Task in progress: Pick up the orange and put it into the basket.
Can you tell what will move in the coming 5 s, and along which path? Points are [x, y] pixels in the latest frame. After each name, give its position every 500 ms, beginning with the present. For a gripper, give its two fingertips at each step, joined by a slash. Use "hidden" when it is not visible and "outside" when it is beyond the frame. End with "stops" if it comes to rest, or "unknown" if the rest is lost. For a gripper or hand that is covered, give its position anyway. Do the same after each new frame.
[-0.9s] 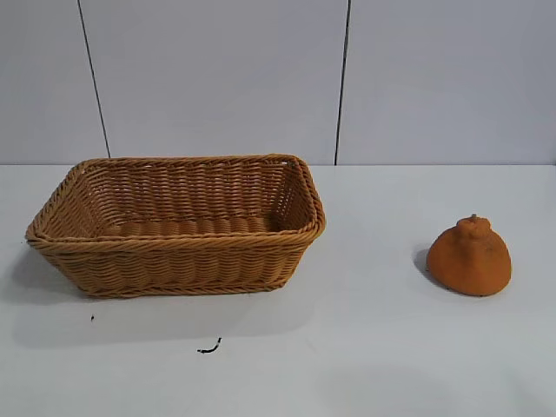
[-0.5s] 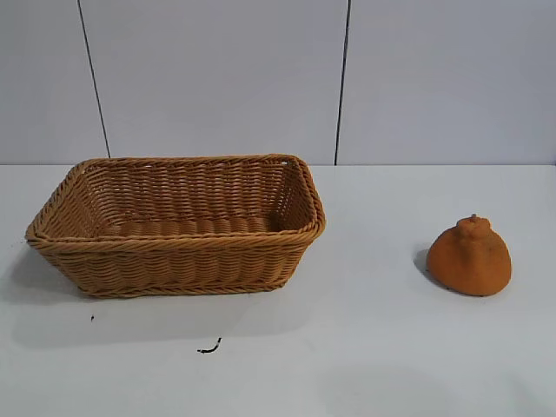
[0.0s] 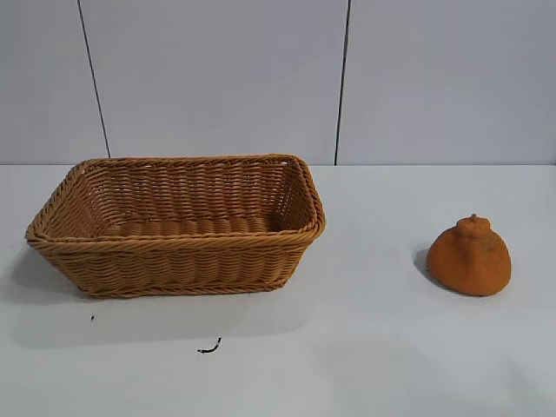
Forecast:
orange with knobby top: [469, 258] [469, 258] [469, 258] [469, 255] [463, 167] [443, 84] [302, 98] [204, 164] [211, 217] [211, 225] [211, 225]
black robot gripper: outside outside outside [434, 256]/[518, 261] [444, 172]/[499, 163] [433, 95]/[470, 74] [294, 110]/[328, 88] [192, 166]/[231, 147] [175, 175]/[250, 159] [273, 146]/[348, 139] [381, 126]/[456, 126]

